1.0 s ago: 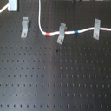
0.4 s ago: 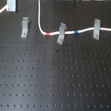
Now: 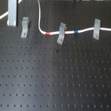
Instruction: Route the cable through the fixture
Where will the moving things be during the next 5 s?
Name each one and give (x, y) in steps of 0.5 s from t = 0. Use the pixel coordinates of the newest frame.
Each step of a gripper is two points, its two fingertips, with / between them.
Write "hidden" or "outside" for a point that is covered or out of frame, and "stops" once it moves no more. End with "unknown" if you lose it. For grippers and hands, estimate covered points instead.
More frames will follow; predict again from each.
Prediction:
robot gripper: outside (27, 4)/(28, 3) (20, 16)/(21, 15) (17, 19)/(19, 18) (19, 20)/(21, 19) (20, 19)/(22, 18) (20, 17)/(22, 16) (21, 16)/(23, 16) (20, 15)/(23, 15) (21, 16)/(23, 16) (20, 16)/(23, 16)

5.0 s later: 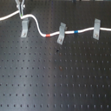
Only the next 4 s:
white cable with colored tape bands: (52, 35) (52, 35) (53, 35) (53, 35) (53, 35) (53, 34) (53, 30) (53, 31) (53, 32)
robot gripper: (20, 16)/(23, 16) (21, 17)/(23, 17) (21, 17)/(23, 17) (21, 17)/(23, 18) (21, 19)/(23, 19) (20, 20)/(22, 21) (17, 18)/(19, 19) (17, 18)/(19, 19) (16, 17)/(18, 17)

